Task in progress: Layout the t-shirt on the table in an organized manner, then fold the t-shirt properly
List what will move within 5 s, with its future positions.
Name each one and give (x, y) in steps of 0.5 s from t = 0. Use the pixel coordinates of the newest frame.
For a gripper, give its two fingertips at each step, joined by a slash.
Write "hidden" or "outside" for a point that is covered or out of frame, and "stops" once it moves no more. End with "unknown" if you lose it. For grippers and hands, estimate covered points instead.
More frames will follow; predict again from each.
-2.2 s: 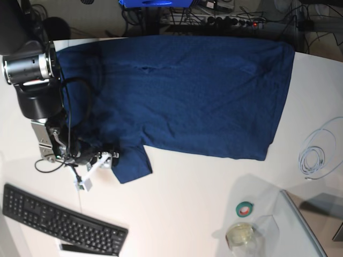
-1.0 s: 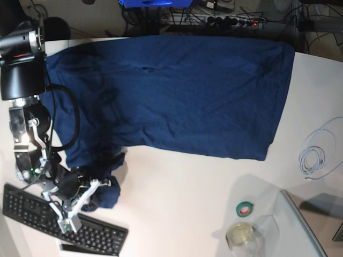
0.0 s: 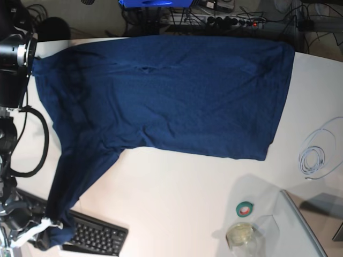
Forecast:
dark blue t-shirt: (163, 104) (163, 103) (167, 100) (168, 98) (168, 96) stops
robot's left gripper: outside outside outside outside outside outside outside (309, 91)/(309, 91) (337, 60)/(336, 60) outside outside
robot's right gripper: (45, 250)/(44, 250) (47, 241)/(46, 241) (105, 186)/(104, 186) (164, 164)/(163, 164) (193, 157)/(191, 157) (225, 128)/(212, 137) (112, 171)/(93, 172) (115, 140)/(98, 147) (199, 130)/(182, 139) (194, 139)/(192, 140) (238, 155)/(238, 156)

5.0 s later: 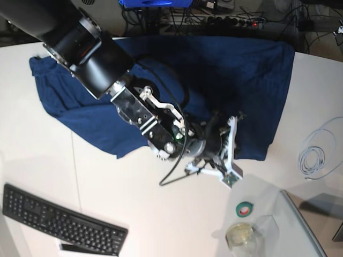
robot's left gripper: outside outside (330, 55)/(329, 55) (299, 114)/(298, 114) (258, 124)/(240, 124) (246, 132)/(245, 132) (272, 140)/(271, 140) (277, 124)/(277, 124) (296, 123)/(285, 124) (297, 149)/(280, 152) (270, 148)/(255, 151)
robot's right gripper: (238, 155)/(238, 156) (249, 154)/(249, 155) (242, 115)/(227, 126) (159, 133)/(144, 139) (135, 124)/(120, 129) (123, 132)/(109, 135) (101, 123)/(88, 124) (101, 123)/(88, 123) (103, 131)/(90, 132) (111, 161)/(95, 163) (121, 157)/(105, 159)

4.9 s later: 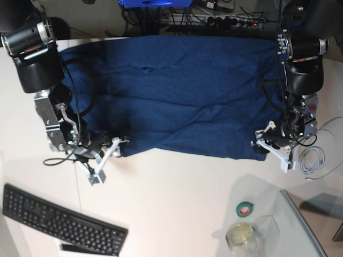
dark blue t-shirt: (170, 95) (170, 95) (170, 95) (170, 95) (170, 95) (171, 95) (171, 95) (171, 95) (173, 95) (172, 90) (166, 81)
robot's left gripper: (271, 147)/(256, 150) (300, 150)/(285, 154) (290, 145)/(275, 148) (268, 142)/(253, 146) (264, 144)/(263, 144) (266, 157)/(265, 157) (263, 154)/(262, 154) (263, 153)/(262, 154) (278, 144)/(277, 145) (278, 132)/(277, 132) (274, 107)/(273, 107)
robot's right gripper: (121, 158)/(105, 160) (127, 158)/(110, 163) (121, 161)/(104, 164) (122, 148)/(106, 150) (114, 145)/(111, 145) (111, 156)/(110, 156) (123, 156)/(106, 158) (118, 159)/(117, 159) (117, 150)/(116, 150) (109, 142)/(109, 142) (102, 123)/(102, 123)

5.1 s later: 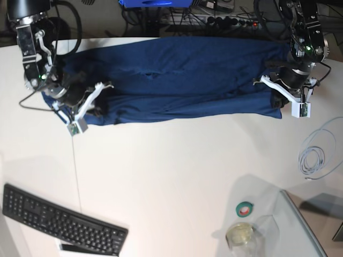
dark blue t-shirt: (165, 80) (163, 78) (163, 76) (162, 75) (162, 75) (162, 75) (162, 76) (159, 81) (159, 92) stops
robot's left gripper: (275, 105)/(273, 105) (273, 98)/(272, 98) (284, 91)/(282, 91) (279, 83)/(278, 83) (279, 75)/(278, 74) (315, 73)/(296, 73) (284, 69)/(284, 69) (268, 86)/(268, 86) (275, 109)/(275, 109) (302, 100)/(302, 100) (301, 88)/(279, 93)
robot's right gripper: (103, 119)/(102, 119) (105, 99)/(104, 99) (107, 100)/(106, 100) (107, 93)/(105, 94) (95, 106)/(81, 107) (70, 131)/(57, 130) (63, 118)/(61, 118) (50, 125)/(49, 124) (36, 136)/(34, 135) (42, 139)/(40, 138) (53, 120)/(51, 120)

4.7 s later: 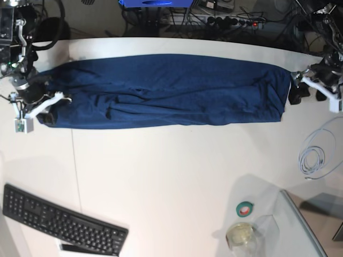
dark blue t-shirt: (159, 92) (159, 92) (159, 92) (159, 92) (172, 92) (168, 93) (157, 93) (149, 94) (145, 95) (143, 95) (141, 95)
robot's left gripper: (316, 98)/(291, 100) (290, 93)/(266, 95) (286, 100)/(264, 105) (269, 98)/(258, 99) (277, 101)/(275, 101) (278, 100)/(275, 99) (228, 105)/(225, 103) (192, 107)/(190, 106) (188, 107)/(185, 106) (183, 113)/(180, 111) (175, 113)/(172, 111)
robot's right gripper: (52, 126)/(50, 126) (64, 117)/(61, 117) (74, 114)/(71, 114) stops

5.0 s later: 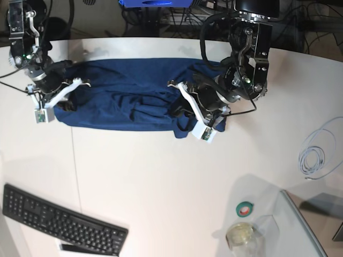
dark blue t-shirt: (141, 95) (140, 95) (139, 95) (139, 95) (139, 95) (139, 94) (139, 94) (139, 94) (135, 94) (133, 94) (132, 95)
robot's left gripper: (175, 113)/(172, 111) (167, 111)/(163, 109) (158, 110)/(140, 101) (159, 113)/(146, 106) (194, 101)/(194, 101) (156, 91)/(156, 91) (135, 89)/(135, 89) (201, 90)/(201, 90) (202, 80)/(202, 80) (203, 75)/(203, 75) (202, 83)/(202, 83)
robot's right gripper: (73, 113)/(71, 113) (73, 113)/(71, 113) (73, 110)/(71, 110) (73, 109)/(71, 109) (77, 109)/(75, 109) (76, 109)/(74, 109) (76, 110)/(74, 110) (104, 114)/(102, 114) (163, 114)/(161, 115) (138, 127)/(136, 127) (149, 133)/(146, 134)

